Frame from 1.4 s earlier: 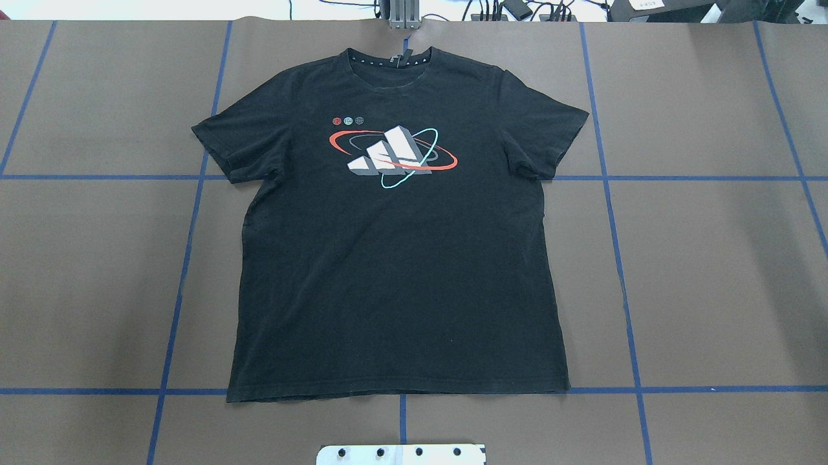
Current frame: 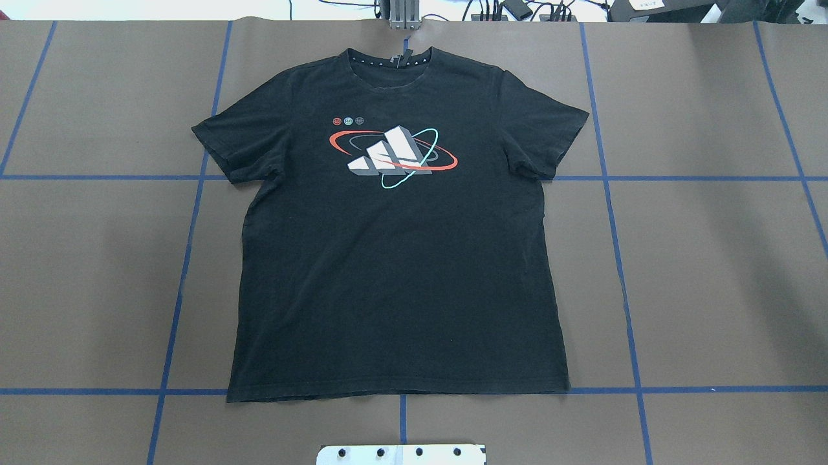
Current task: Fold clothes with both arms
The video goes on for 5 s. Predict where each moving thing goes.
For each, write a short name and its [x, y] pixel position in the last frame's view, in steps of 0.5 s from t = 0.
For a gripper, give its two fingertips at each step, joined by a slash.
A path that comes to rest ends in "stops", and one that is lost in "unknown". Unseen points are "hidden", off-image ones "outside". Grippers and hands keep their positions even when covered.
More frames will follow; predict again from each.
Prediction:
robot's left gripper: outside outside outside/[23, 27] [12, 24]/[56, 32] [25, 33]/[66, 40] [29, 31]/[70, 36] [32, 28]/[73, 33] stops
robot's right gripper: outside [768, 112]/[821, 112] [701, 101]/[744, 94] [660, 92]/[700, 84] [618, 91]/[658, 84] [579, 96]/[617, 90] [575, 104]/[610, 99] [573, 113]/[606, 106] [572, 119]/[598, 114] stops

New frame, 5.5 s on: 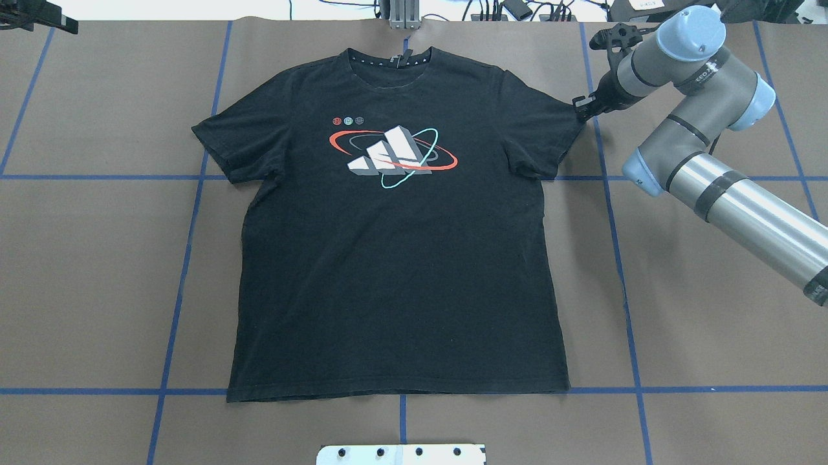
robot's left gripper: [34, 25]/[75, 29] [34, 25]/[75, 29] [33, 25]/[75, 28] [32, 26]/[73, 29] [30, 28]/[71, 31] [29, 27]/[70, 30] [29, 27]/[70, 31] [29, 28]/[71, 31] [29, 28]/[70, 32] [37, 28]/[78, 31] [103, 63]/[142, 61]
robot's right gripper: [581, 118]/[582, 117] [572, 108]/[573, 108] [544, 103]/[544, 103] [486, 100]/[487, 100] [456, 101]/[457, 101] [440, 103]/[440, 103] [441, 98]/[442, 98] [437, 96]/[437, 96] [427, 97]/[442, 92] [396, 81]/[440, 76] [414, 61]/[460, 62]

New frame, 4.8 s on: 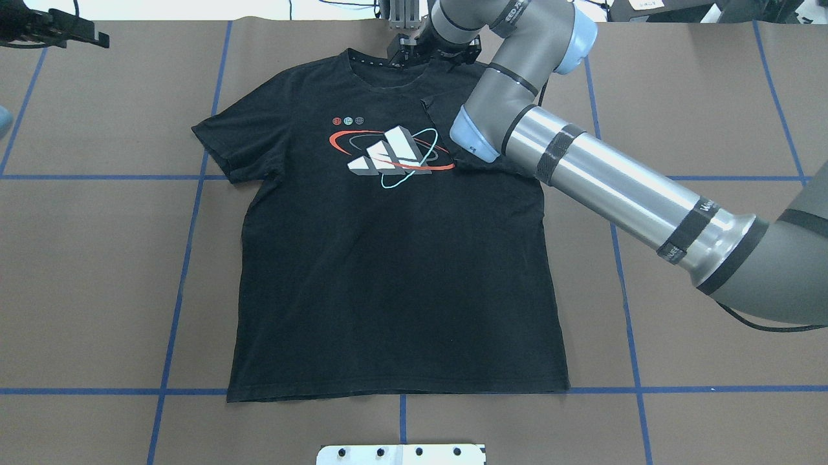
robot's left gripper: [69, 43]/[108, 44] [139, 88]/[176, 85] [177, 123]/[213, 121] [181, 127]/[213, 125] [181, 125]/[208, 123] [188, 123]/[210, 121] stops
robot's right gripper: [402, 69]/[447, 68] [419, 57]/[466, 59] stops

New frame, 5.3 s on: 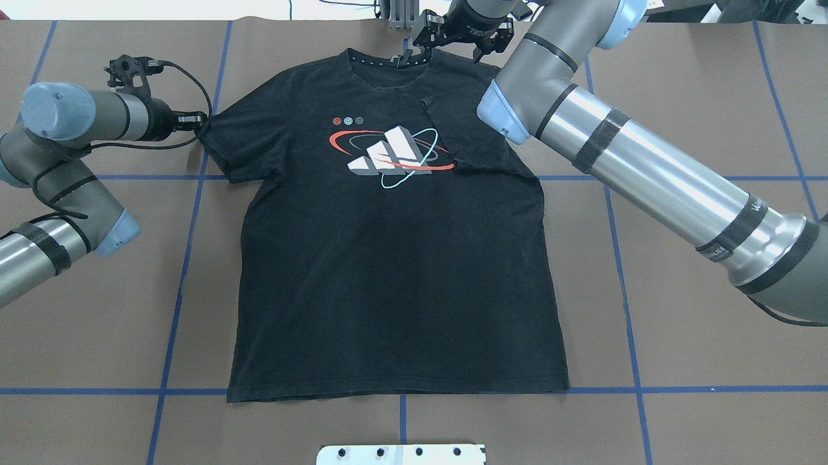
robot's left gripper: [195, 125]/[209, 125] [202, 125]/[203, 125] [209, 120]/[209, 120] [225, 115]/[226, 115] [280, 108]/[281, 108] [327, 102]/[328, 102] [346, 93]/[346, 92] [355, 84]/[355, 84] [356, 85]/[358, 84] [347, 94]/[379, 72] [325, 119]/[361, 96]
robot's right gripper: [425, 55]/[473, 59] [426, 55]/[473, 58] [426, 55]/[473, 58] [429, 57]/[476, 60] [430, 56]/[478, 60] [455, 52]/[501, 56] [469, 53]/[515, 58] [473, 56]/[518, 61] [476, 59]/[521, 63] [477, 62]/[521, 66] [490, 82]/[533, 88]

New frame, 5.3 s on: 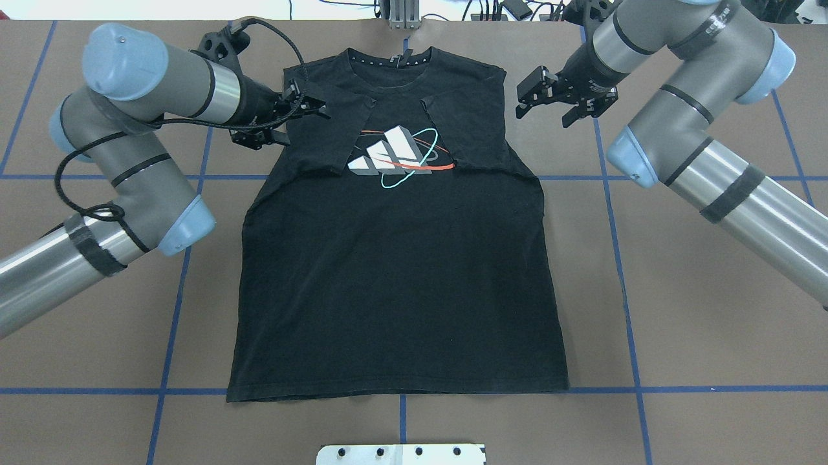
robot's left gripper: [288, 141]/[326, 118] [218, 180]/[258, 160] [208, 182]/[248, 164] stops
robot's right gripper: [520, 116]/[562, 124] [561, 171]/[603, 182] [533, 259]/[577, 269] [538, 326]/[584, 332] [539, 363]/[585, 365] [532, 377]/[577, 379] [536, 385]/[576, 387] [540, 385]/[575, 387] [548, 386]/[578, 388] [551, 387]/[574, 389] [560, 387]/[562, 387]

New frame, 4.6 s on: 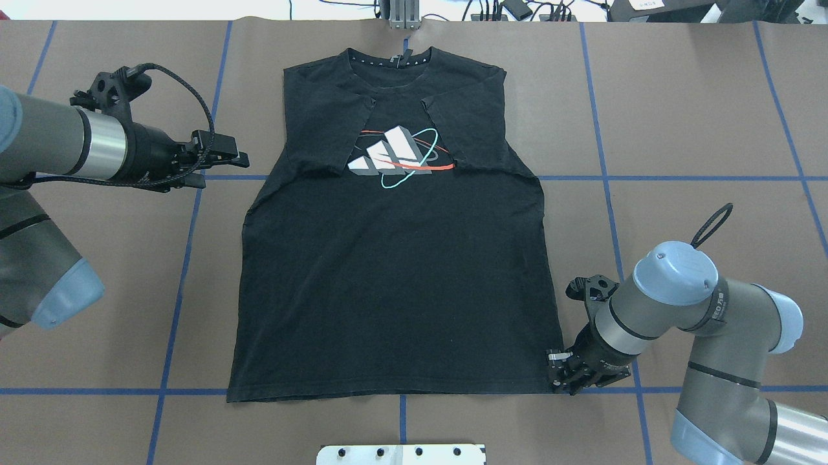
robot's left gripper: [206, 181]/[246, 162] [206, 181]/[246, 162] [192, 192]/[233, 174] [188, 252]/[230, 237] [197, 327]/[241, 315] [212, 372]/[257, 359] [220, 391]/[263, 378] [221, 402]/[264, 389] [222, 404]/[265, 392] [228, 403]/[265, 392] [236, 402]/[262, 394]
robot's right gripper: [552, 388]/[571, 390] [560, 383]/[561, 384] [553, 377]/[554, 377] [550, 369]/[551, 369] [549, 359]/[551, 359] [548, 356]/[549, 357] stops

